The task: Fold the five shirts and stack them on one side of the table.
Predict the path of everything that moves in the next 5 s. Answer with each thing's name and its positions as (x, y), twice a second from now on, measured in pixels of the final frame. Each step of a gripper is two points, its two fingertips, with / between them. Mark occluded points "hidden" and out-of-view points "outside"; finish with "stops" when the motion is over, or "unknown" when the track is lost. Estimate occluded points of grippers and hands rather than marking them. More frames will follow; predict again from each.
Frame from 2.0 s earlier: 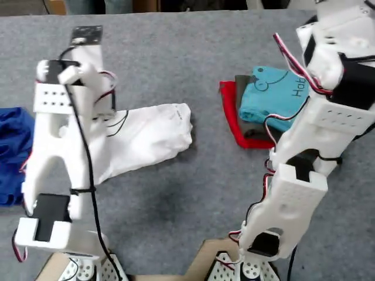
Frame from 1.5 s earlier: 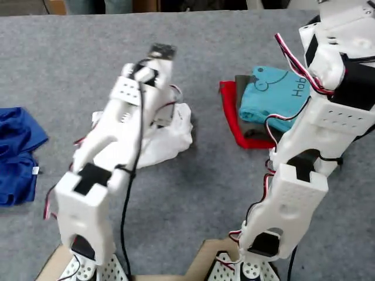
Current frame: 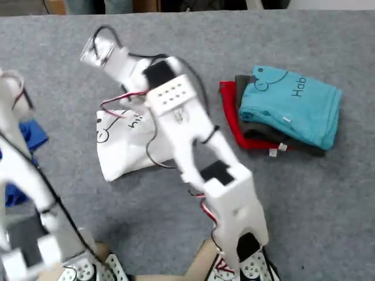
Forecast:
white printed T-shirt: (143, 141) (143, 141) (143, 141) (144, 140) (145, 140) (148, 138) (148, 139) (152, 140) (152, 140) (155, 143) (158, 147)
left gripper: (22, 125)/(35, 119) (25, 149)/(36, 143) (28, 173)/(37, 168) (25, 175)/(33, 170) (31, 172)/(40, 167) (59, 150)/(70, 145) (89, 147)/(97, 144) (98, 141)/(106, 138) (80, 146)/(88, 143) (79, 161)/(87, 159) (86, 175)/(94, 173)
right gripper: (126, 107)/(138, 101) (131, 116)/(141, 110) (135, 124)/(144, 119) (166, 120)/(173, 117) (161, 118)/(166, 115) (165, 97)/(170, 94) (171, 115)/(178, 112) (185, 120)/(193, 116) (188, 119)/(195, 116) stops

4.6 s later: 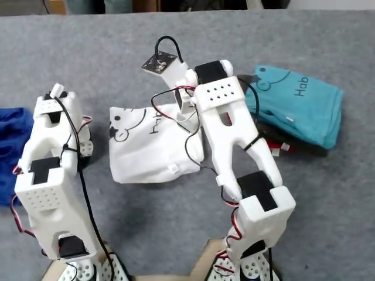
white printed T-shirt: (155, 144) (159, 147) (161, 146) (160, 146) (160, 146) (159, 144) (157, 143) (156, 142) (154, 140) (153, 138) (178, 118)
royal blue T-shirt: (15, 156) (17, 163) stops
left gripper: (80, 164)/(88, 162) (88, 178)/(96, 176) (103, 149)/(114, 148) (110, 138)/(120, 137) (112, 116)/(122, 115) (120, 128)/(128, 126) (104, 123)/(112, 120) (83, 111)/(91, 107) (62, 100)/(70, 95) stops
right gripper: (188, 121)/(196, 117) (190, 120)/(198, 117) (206, 132)/(214, 128) (205, 151)/(214, 147) (208, 143)/(219, 140) (199, 157)/(210, 152) (189, 159)/(199, 155) (180, 157)/(188, 153) (171, 155)/(178, 151) (173, 151)/(180, 147) (197, 132)/(204, 130)

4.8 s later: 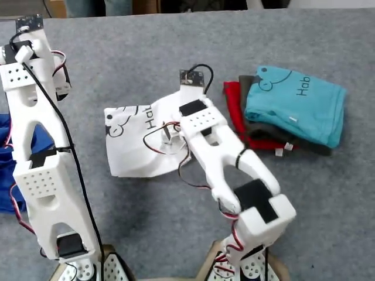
white printed T-shirt: (153, 137) (216, 89) (274, 93) (280, 98) stops
royal blue T-shirt: (18, 163) (18, 163) (18, 163) (18, 163) (18, 163) (19, 159) (79, 140) (107, 159) (109, 159) (110, 159) (107, 149)
left gripper: (59, 100)/(67, 95) (59, 100)/(67, 95) (52, 95)/(63, 89) (15, 133)/(28, 123) (11, 141)/(19, 135) (39, 126)/(45, 124) (158, 146)/(165, 147) (142, 155)/(161, 149) (47, 170)/(62, 161) (32, 176)/(42, 167) (18, 162)/(25, 157)
right gripper: (174, 149)/(181, 145) (233, 108)/(240, 106) (298, 103)/(304, 104) (299, 103)/(308, 105) (286, 97)/(296, 99) (282, 95)/(294, 97) (282, 93)/(294, 94) (264, 92)/(276, 93) (206, 147)/(218, 143) (162, 170)/(173, 163) (157, 143)/(165, 138)

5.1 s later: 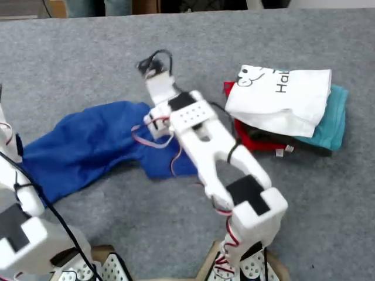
left gripper: (15, 158)/(21, 154) (2, 143)/(9, 136) (0, 149)/(5, 142) (2, 155)/(9, 149) (5, 161)/(12, 156) (6, 164)/(14, 159) (7, 165)/(15, 159) (7, 165)/(15, 160) (18, 169)/(27, 164) (32, 183)/(42, 178) (49, 203)/(59, 198)
right gripper: (158, 135)/(165, 132) (169, 114)/(177, 111) (179, 114)/(189, 111) (183, 133)/(194, 133) (188, 153)/(198, 154) (190, 161)/(201, 163) (192, 162)/(202, 163) (193, 163)/(203, 163) (190, 145)/(197, 144) (187, 136)/(194, 135) (186, 133)/(193, 132)

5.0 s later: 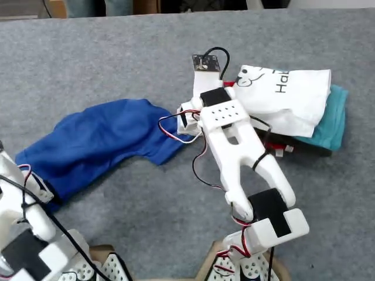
royal blue T-shirt: (103, 146) (103, 147) (103, 147) (103, 149) (105, 145) (110, 117) (115, 90) (110, 107) (98, 143) (86, 140) (88, 144)
left gripper: (49, 203)/(59, 198) (45, 203)/(56, 199) (41, 203)/(52, 200) (43, 205)/(52, 202) (47, 208)/(53, 205) outside outside outside (2, 101)/(7, 96) (5, 100)/(10, 96) (4, 108)/(9, 103)
right gripper: (186, 133)/(193, 132) (186, 133)/(193, 132) (186, 133)/(193, 132) (186, 133)/(193, 132) (192, 127)/(198, 125) (217, 95)/(224, 91) (243, 63)/(249, 57) (227, 45)/(234, 39) (182, 47)/(193, 41) (143, 92)/(155, 87) (146, 124)/(158, 120)

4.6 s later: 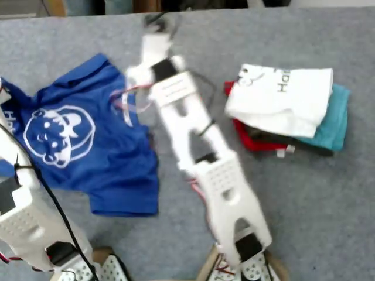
royal blue T-shirt: (84, 139) (89, 146) (94, 152) (98, 158) (99, 159) (100, 160) (101, 161) (101, 159) (102, 159) (102, 156) (105, 144)
left gripper: (6, 100)/(11, 95) (4, 110)/(9, 105) (2, 120)/(6, 115) (0, 130)/(4, 125) (5, 135)/(9, 130) (10, 139)/(14, 135) (13, 143)/(19, 139) (13, 144)/(19, 140) (14, 144)/(19, 140) (13, 143)/(18, 139) (9, 139)/(14, 135)
right gripper: (135, 101)/(147, 96) (149, 130)/(161, 126) (162, 160)/(176, 156) (176, 189)/(190, 186) (163, 160)/(174, 157) (149, 130)/(158, 127) (139, 106)/(147, 103) (143, 106)/(150, 103) (146, 105)/(152, 102) (148, 96)/(155, 93) (153, 70)/(159, 67)

